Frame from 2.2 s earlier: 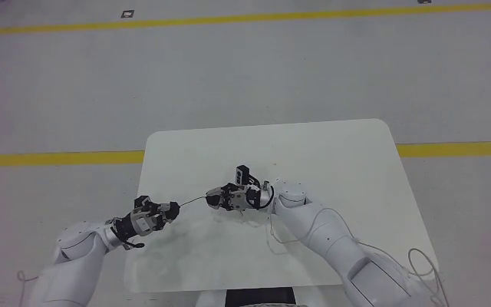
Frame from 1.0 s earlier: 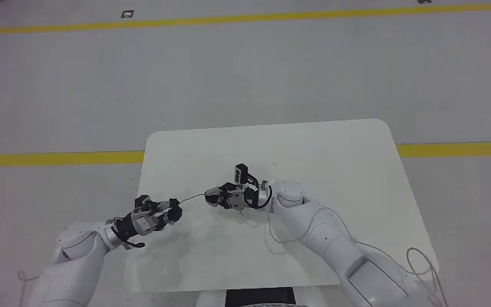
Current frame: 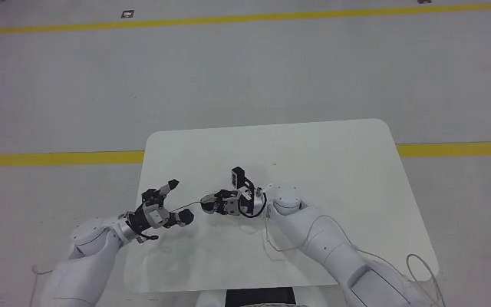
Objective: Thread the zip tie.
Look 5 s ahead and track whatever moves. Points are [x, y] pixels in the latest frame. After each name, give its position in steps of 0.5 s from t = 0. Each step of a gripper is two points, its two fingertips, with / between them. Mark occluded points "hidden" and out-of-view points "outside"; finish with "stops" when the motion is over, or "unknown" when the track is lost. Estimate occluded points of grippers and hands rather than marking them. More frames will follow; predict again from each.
robot's left gripper: [191, 216]/[173, 179] [193, 210]/[182, 184] [192, 205]/[188, 193] [193, 206]/[191, 198] [192, 213]/[186, 190] [192, 216]/[187, 190] [194, 207]/[193, 196] [196, 209]/[195, 204] stops

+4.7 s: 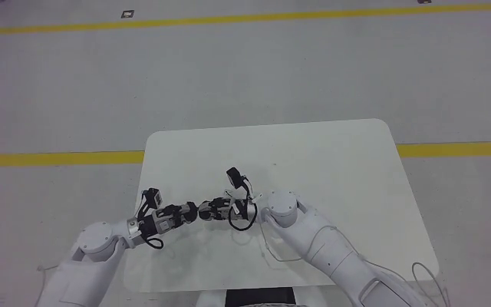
black zip tie: [186, 211] [186, 210] [187, 210] [187, 210] [185, 210] [179, 206] [169, 199] [156, 192] [139, 189] stops
robot's left gripper: [195, 207]/[195, 204] [196, 205]/[196, 205] [196, 213]/[193, 198] [196, 209]/[195, 205] [195, 208]/[195, 208] [191, 206]/[191, 205] [191, 209]/[191, 209] [165, 187]/[165, 186] [150, 186]/[150, 185] stops
robot's right gripper: [195, 209]/[195, 209] [196, 207]/[196, 208] [196, 206]/[196, 207] [196, 206]/[196, 206] [196, 206]/[196, 207] [197, 194]/[206, 209] [202, 183]/[216, 206] [202, 183]/[216, 206] [202, 183]/[216, 206] [202, 183]/[216, 206] [196, 193]/[227, 194]

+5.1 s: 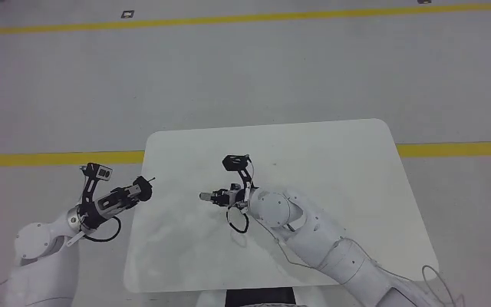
robot's right gripper: [196, 196]/[230, 192] [197, 204]/[232, 190] [202, 211]/[239, 193] [205, 215]/[240, 193] [206, 219]/[240, 197] [205, 216]/[239, 194] [217, 208]/[233, 198] [224, 210]/[236, 202] [226, 211]/[234, 205] [227, 209]/[235, 204] [227, 205]/[235, 200]

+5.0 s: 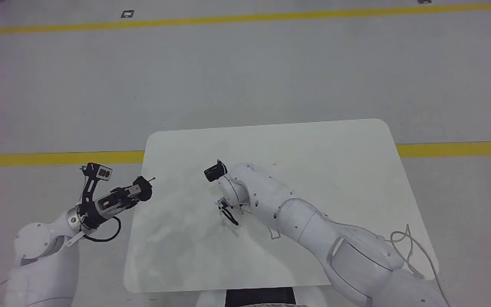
black zip tie: hidden hidden hidden hidden [229, 205] [227, 203] [218, 199] [202, 184] [186, 169] [175, 158] [172, 154]
robot's right gripper: [227, 205]/[235, 200] [228, 207]/[237, 202] [228, 207]/[236, 202] [233, 205]/[234, 205] [228, 204]/[228, 204] [227, 207]/[227, 207] [212, 201]/[212, 201] [201, 193]/[201, 192] [187, 170]/[187, 170] [169, 156]/[169, 156] [168, 156]/[169, 156]

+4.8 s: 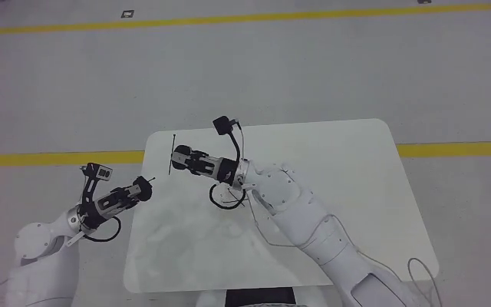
black zip tie: [137, 187] [137, 187] [147, 183] [156, 177] [163, 179] [166, 176] stops
black zip tie: [172, 154] [172, 154] [178, 148] [182, 143] [183, 145] [189, 146] [190, 147] [186, 148] stops
robot's left gripper: [148, 183]/[148, 183] [148, 183]/[148, 183] [157, 178]/[157, 178] [166, 169]/[166, 169] [173, 171]/[173, 171] [176, 167]/[176, 166] stops
robot's right gripper: [168, 156]/[169, 156] [168, 156]/[169, 156] [175, 147]/[176, 147] [179, 145]/[179, 145] [180, 146]/[180, 146] [189, 147]/[189, 147] [187, 149]/[188, 149] stops

